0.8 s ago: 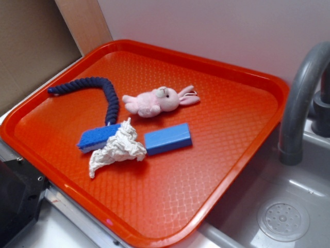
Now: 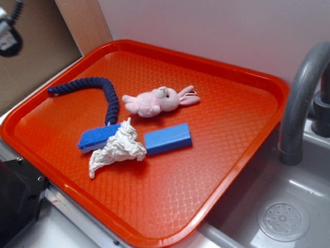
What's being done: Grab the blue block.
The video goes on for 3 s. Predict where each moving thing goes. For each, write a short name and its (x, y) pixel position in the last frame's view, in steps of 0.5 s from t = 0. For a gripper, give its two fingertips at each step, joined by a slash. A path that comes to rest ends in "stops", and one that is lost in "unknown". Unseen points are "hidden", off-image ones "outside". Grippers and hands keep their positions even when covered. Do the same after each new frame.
blue block: (168, 139) (168, 139) (168, 139) (168, 139) (168, 139) (157, 141) (151, 142)
pink plush bunny: (160, 102) (160, 102) (160, 102) (165, 99) (171, 97) (164, 99) (160, 100)
crumpled white paper towel: (118, 149) (118, 149) (118, 149) (118, 149) (118, 149) (111, 150) (106, 151)
robot's right gripper: (2, 24)/(18, 41) (102, 51)/(110, 75) (155, 95)/(164, 120) (178, 125)/(183, 156) (185, 130)/(191, 157) (184, 134)/(189, 157) (162, 93)/(173, 113)

